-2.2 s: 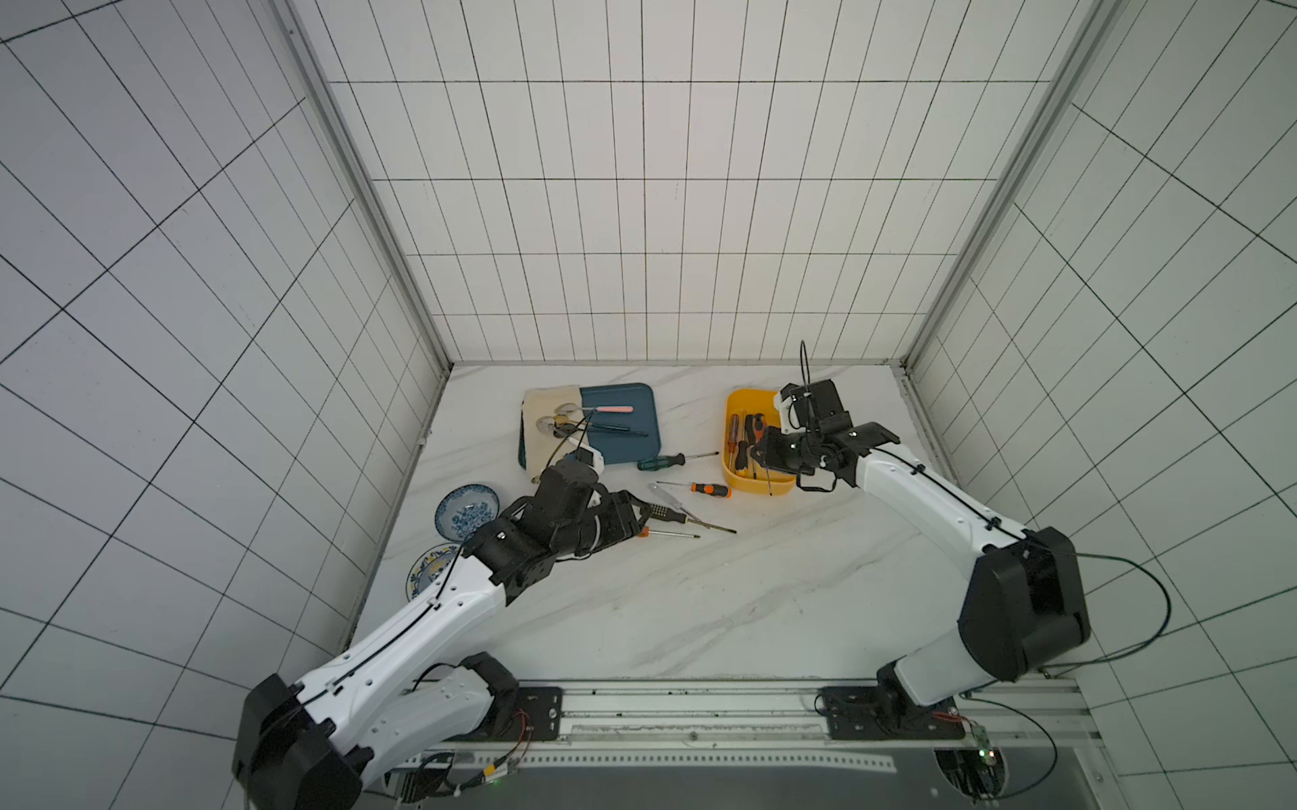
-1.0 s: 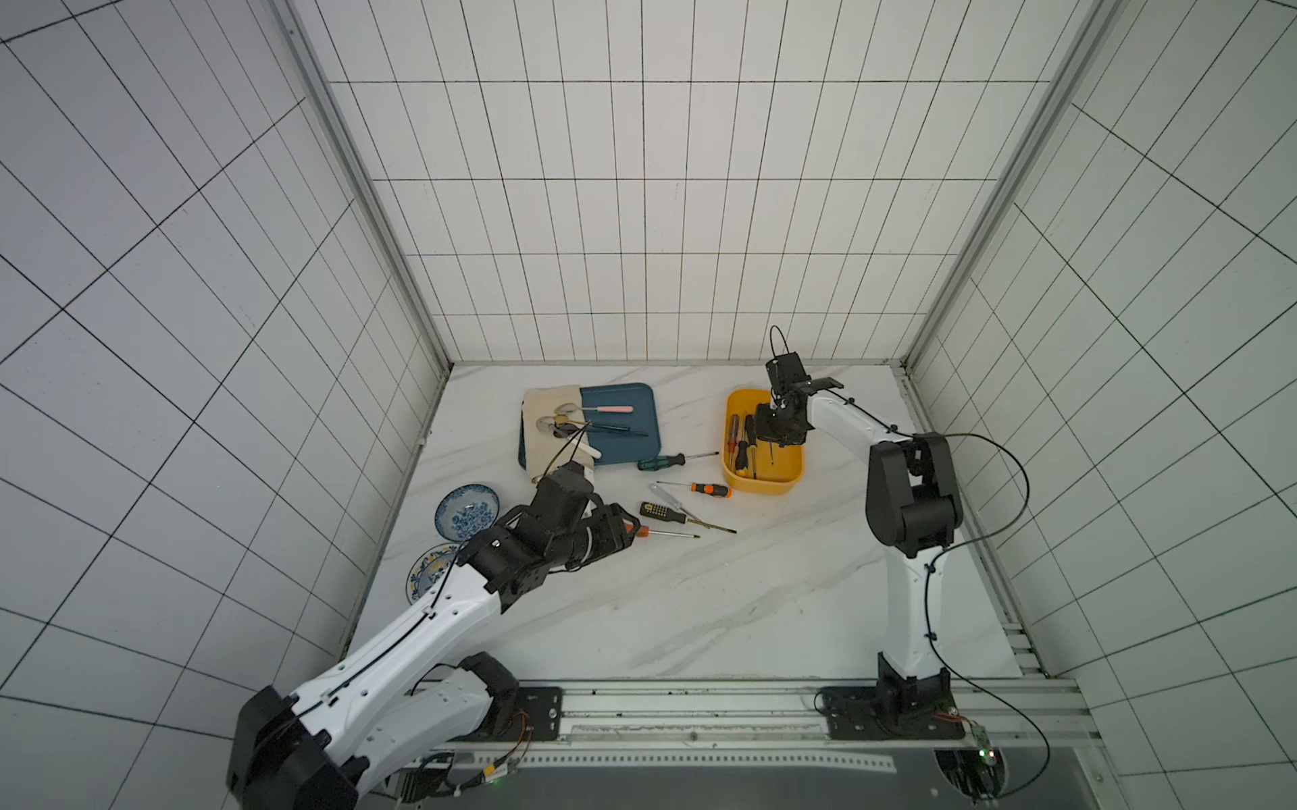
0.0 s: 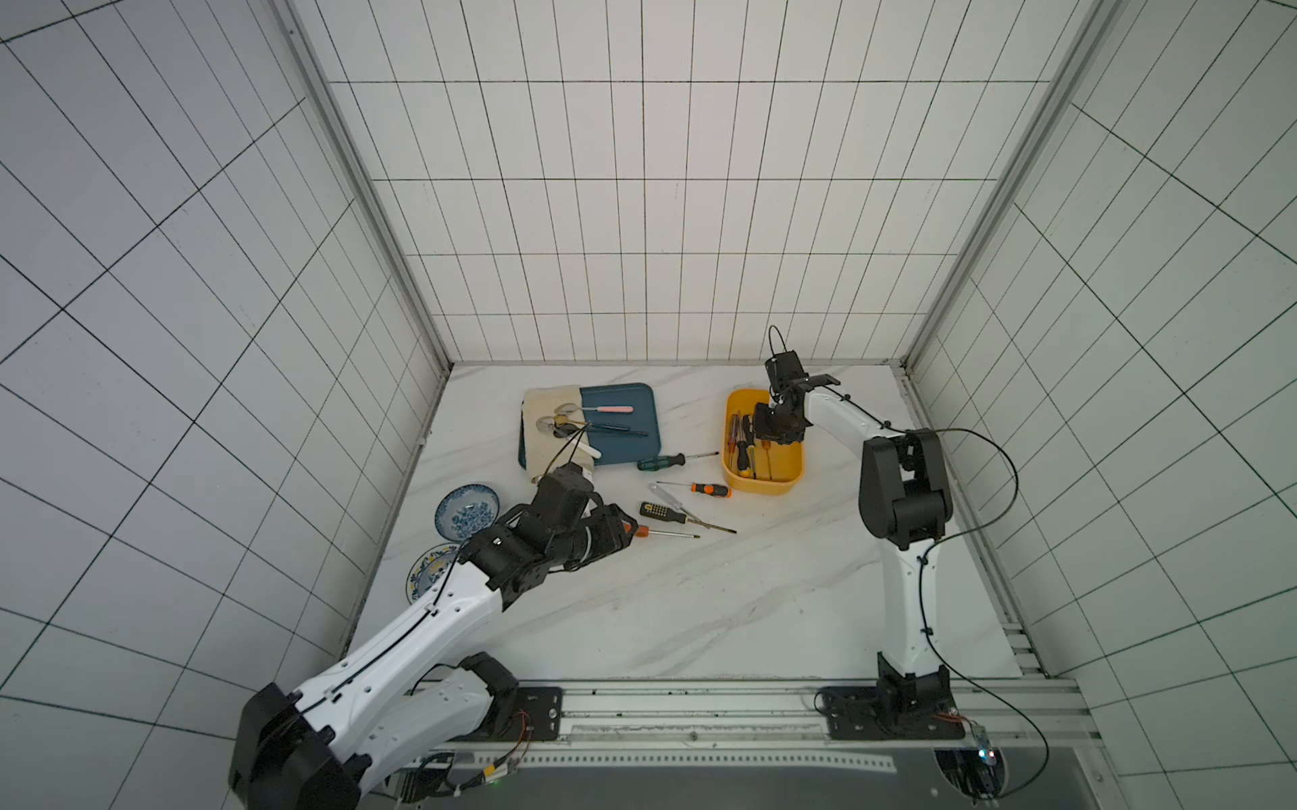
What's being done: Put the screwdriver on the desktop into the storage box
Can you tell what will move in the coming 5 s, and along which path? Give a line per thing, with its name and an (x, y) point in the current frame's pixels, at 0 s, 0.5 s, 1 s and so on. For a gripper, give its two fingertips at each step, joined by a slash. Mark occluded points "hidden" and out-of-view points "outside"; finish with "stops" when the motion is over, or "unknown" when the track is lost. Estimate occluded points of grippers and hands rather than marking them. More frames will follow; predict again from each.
long orange screwdriver: (648, 533) (648, 533) (648, 533) (648, 533) (648, 533) (648, 533) (646, 541) (641, 549) (645, 536) (666, 525) (693, 515)
robot's left gripper: (610, 537)/(636, 525) (610, 537)/(635, 525) (606, 542)/(633, 527) (603, 532)/(626, 514) (601, 532)/(622, 512) (604, 543)/(623, 522) (609, 542)/(623, 527) (611, 542)/(622, 530) (612, 525)/(623, 512) (642, 499)/(655, 489) (674, 485)/(686, 476)
robot's right gripper: (760, 433)/(773, 436) (760, 437)/(774, 440) (772, 433)/(788, 437) (785, 482)/(802, 487) (790, 501)/(807, 507) (791, 505)/(808, 511) (791, 505)/(808, 511) (783, 506)/(800, 511) (759, 510)/(777, 513) (712, 507)/(728, 506) (687, 511)/(701, 509)

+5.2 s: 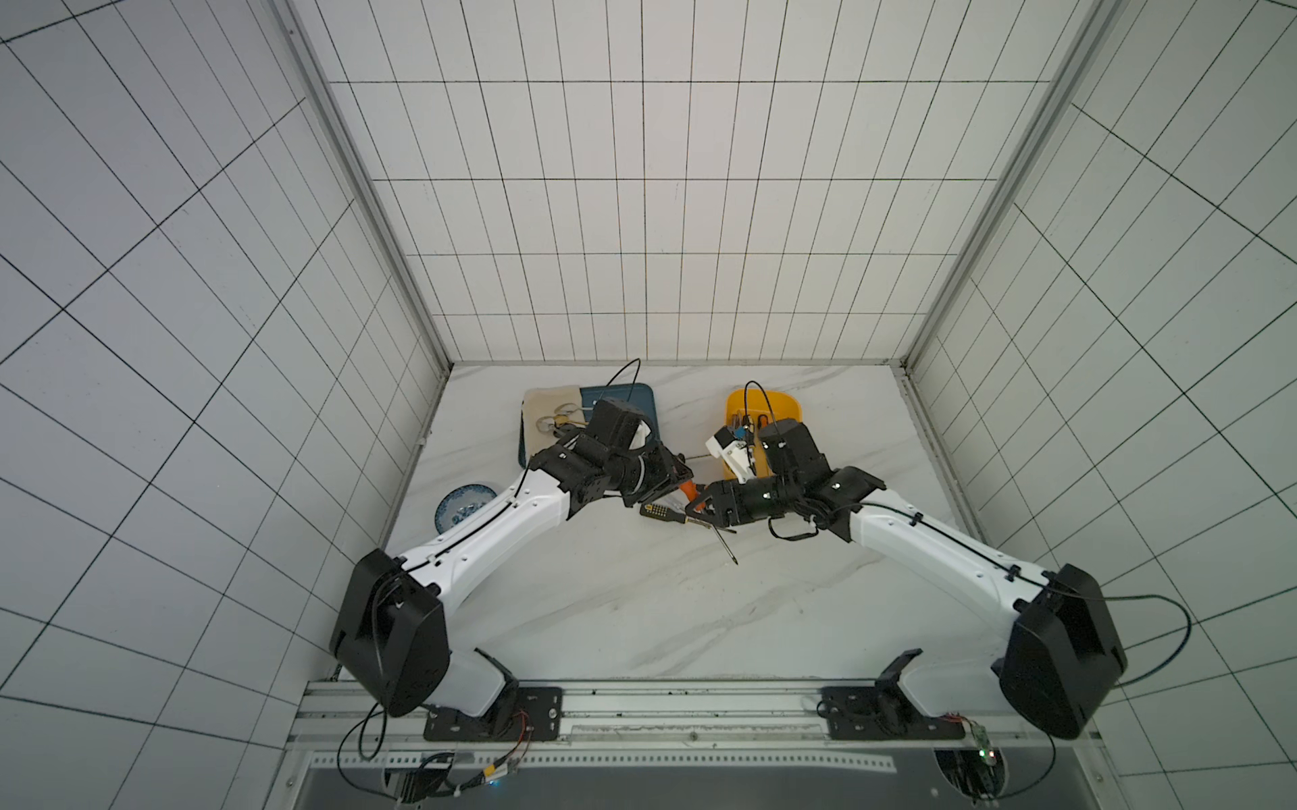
long orange screwdriver: (703, 510) (706, 512) (720, 498) (746, 465) (773, 429) (780, 430) (781, 433) stops
robot's left gripper: (679, 483)/(691, 474) (684, 483)/(696, 475) (669, 485)/(690, 471) (629, 505)/(650, 491) (619, 525)/(641, 512) stops
robot's right gripper: (685, 511)/(699, 509) (690, 509)/(696, 508) (699, 503)/(707, 502) (737, 461)/(746, 462) (763, 429)/(773, 432) (777, 418)/(786, 420) (777, 433)/(787, 434) (775, 433)/(786, 435) (772, 429)/(788, 432) (769, 424)/(785, 428) (772, 436)/(791, 440)

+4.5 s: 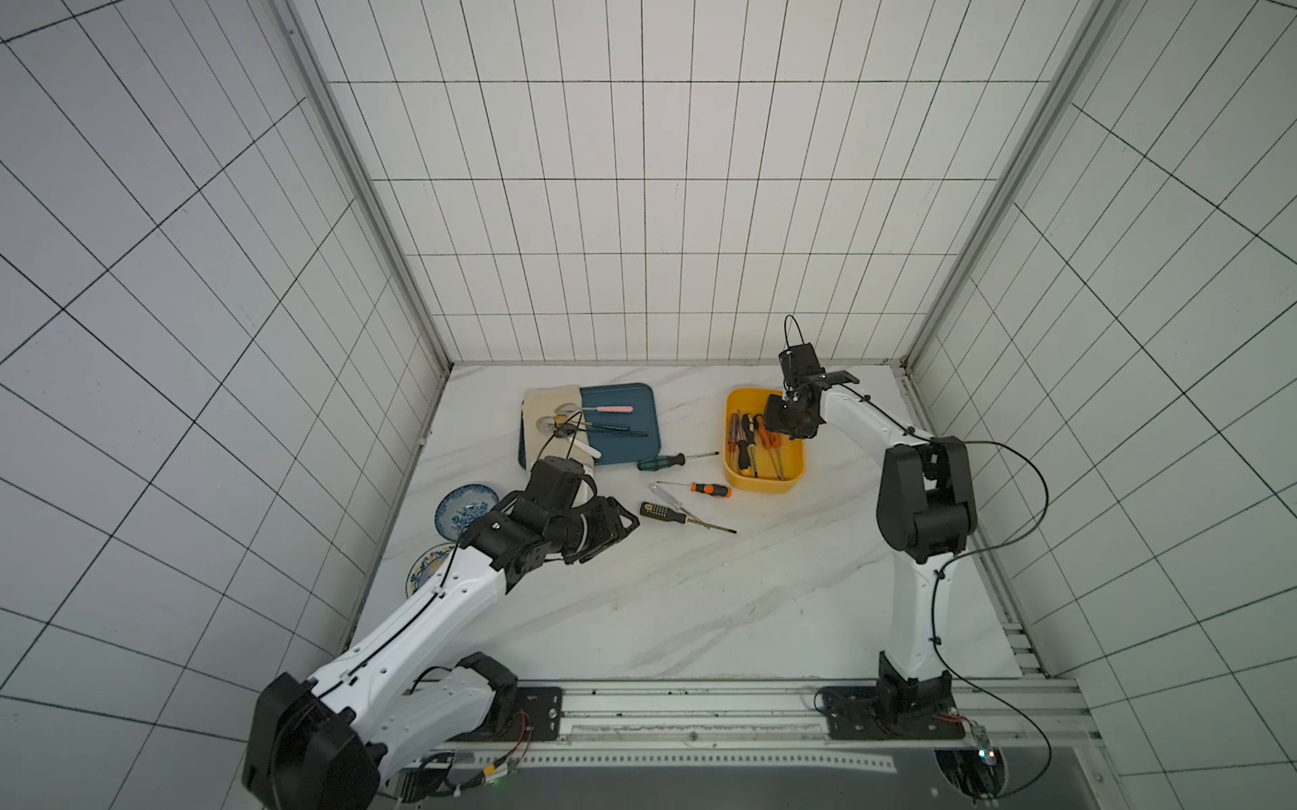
robot's left gripper: (615, 536)/(638, 522) (618, 532)/(640, 520) (633, 527)/(656, 515) (637, 519)/(662, 506) (639, 518)/(663, 505) (637, 518)/(659, 505) (640, 520)/(659, 508) (640, 531)/(661, 515) (638, 532)/(659, 516) (647, 509)/(673, 504) (653, 521)/(679, 524)
robot's right gripper: (769, 424)/(785, 428) (772, 436)/(791, 440) (792, 484)/(812, 489) (801, 519)/(821, 525) (803, 528)/(823, 535) stops

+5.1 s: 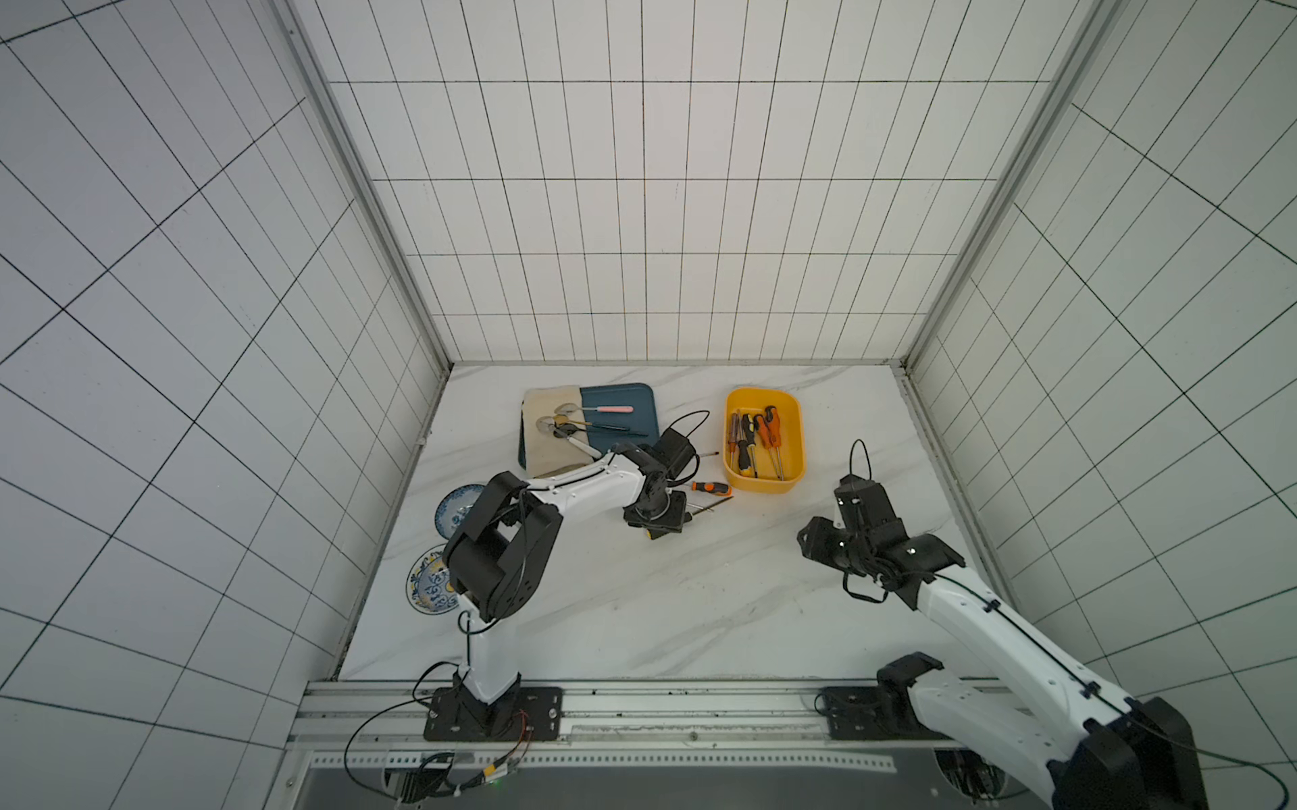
black and yellow screwdriver: (689, 516) (692, 516) (696, 514) (702, 503) (711, 494) (726, 490) (726, 490) (729, 489) (747, 469) (772, 427) (779, 414)
robot's left gripper: (652, 523)/(678, 527) (661, 535)/(680, 541) (671, 551)/(682, 556) (677, 541)/(690, 545) (700, 529)/(712, 531) (715, 528)/(727, 531) (717, 526)/(728, 529) (712, 522)/(727, 526) (687, 509)/(712, 513) (645, 514)/(672, 515) (627, 524)/(655, 523)
robot's right gripper: (799, 537)/(818, 544) (798, 536)/(818, 543) (798, 535)/(817, 542) (785, 529)/(805, 537) (740, 497)/(753, 505) (715, 482)/(723, 488) (711, 483)/(714, 485) (712, 480)/(715, 482) (733, 464)/(738, 467) (765, 426)/(772, 429) (777, 413)/(785, 414)

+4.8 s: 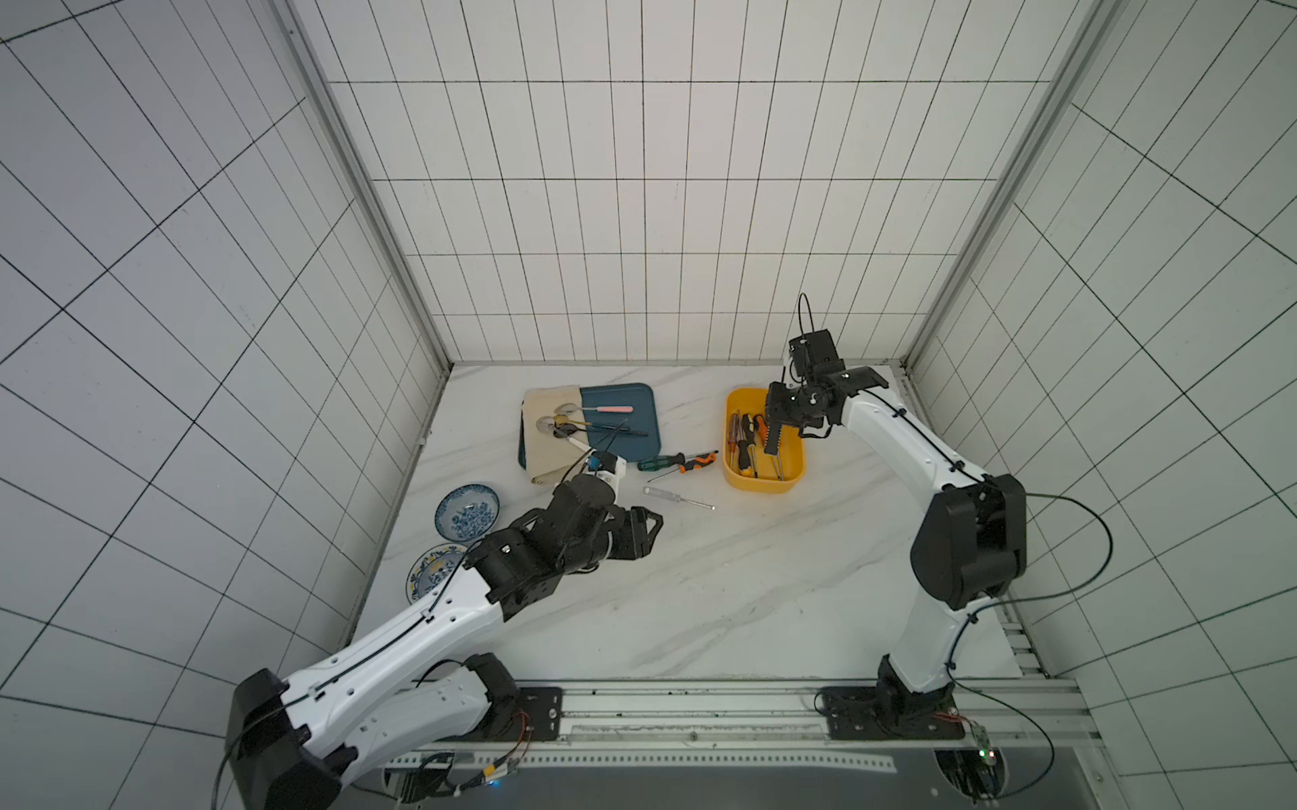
black and yellow screwdriver: (778, 409) (781, 421) (784, 433) (784, 438) stops
robot's left gripper: (633, 520)/(661, 520) (621, 526)/(649, 524) (621, 527)/(649, 525) (622, 529)/(650, 526) (627, 534)/(654, 531) (625, 533)/(652, 530) (627, 535)/(654, 532) (632, 530)/(660, 525) (646, 522)/(673, 514) (642, 505)/(665, 491) (648, 500)/(670, 485)
robot's right gripper: (771, 411)/(778, 412) (783, 424)/(791, 424) (784, 434)/(793, 434) (785, 423)/(800, 424) (784, 416)/(799, 417) (784, 432)/(791, 433) (781, 442)/(796, 444) (795, 417)/(811, 420) (810, 479)/(827, 483) (819, 513)/(836, 518) (820, 519)/(837, 525)

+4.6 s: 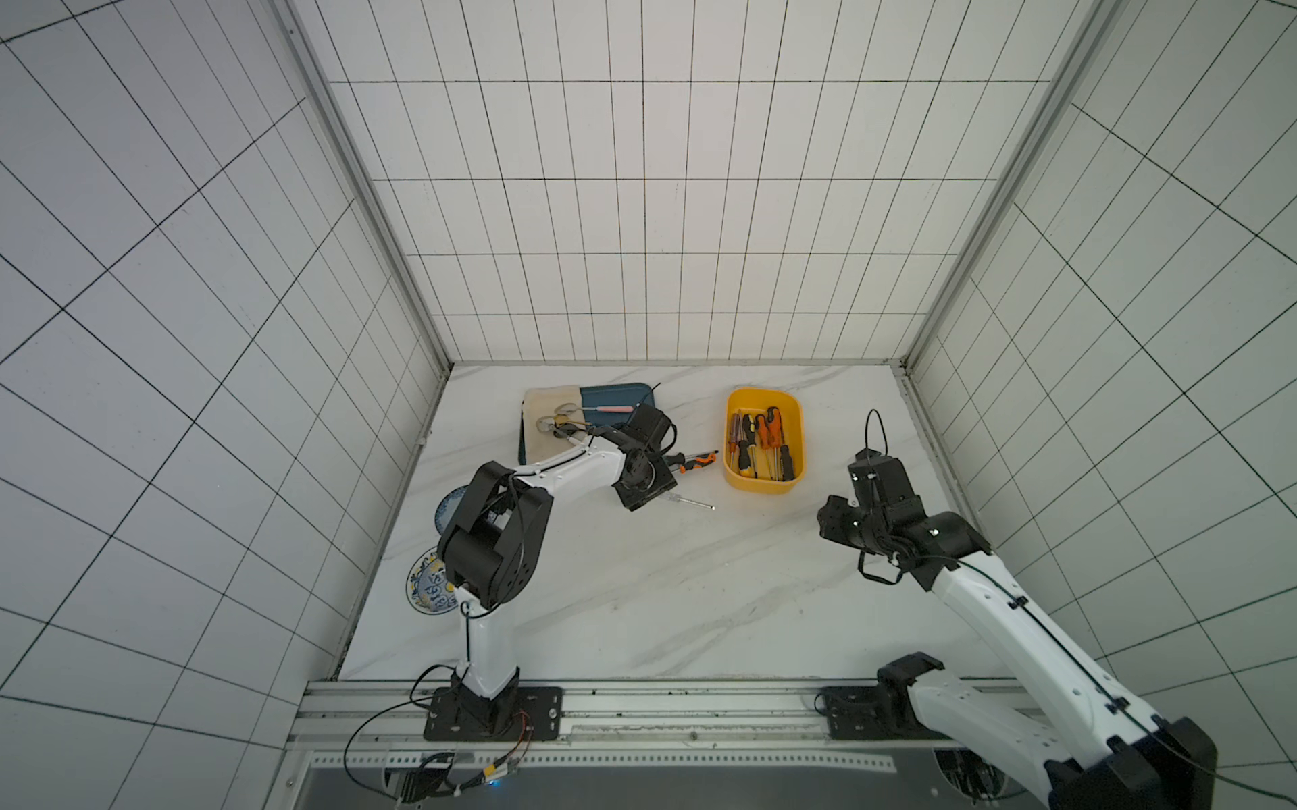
clear-handled screwdriver: (679, 498) (678, 502) (677, 507) (670, 515) (673, 515) (684, 504) (703, 502) (709, 502) (713, 498) (744, 466) (774, 435)
robot's left gripper: (645, 500)/(668, 487) (649, 500)/(670, 485) (654, 501)/(670, 490) (662, 505)/(667, 501) (656, 512)/(662, 508) (676, 484)/(682, 481) (693, 480)/(699, 477) (698, 478)/(704, 475) (682, 476)/(698, 467) (642, 496)/(659, 486) (625, 522)/(643, 512)
robot's right gripper: (819, 515)/(836, 520) (820, 519)/(837, 524) (821, 519)/(838, 525) (823, 518)/(840, 524) (798, 513)/(816, 519) (733, 510)/(747, 513) (702, 492)/(713, 495) (696, 492)/(702, 493) (699, 493)/(703, 494) (737, 458)/(743, 460) (775, 431)/(782, 433)

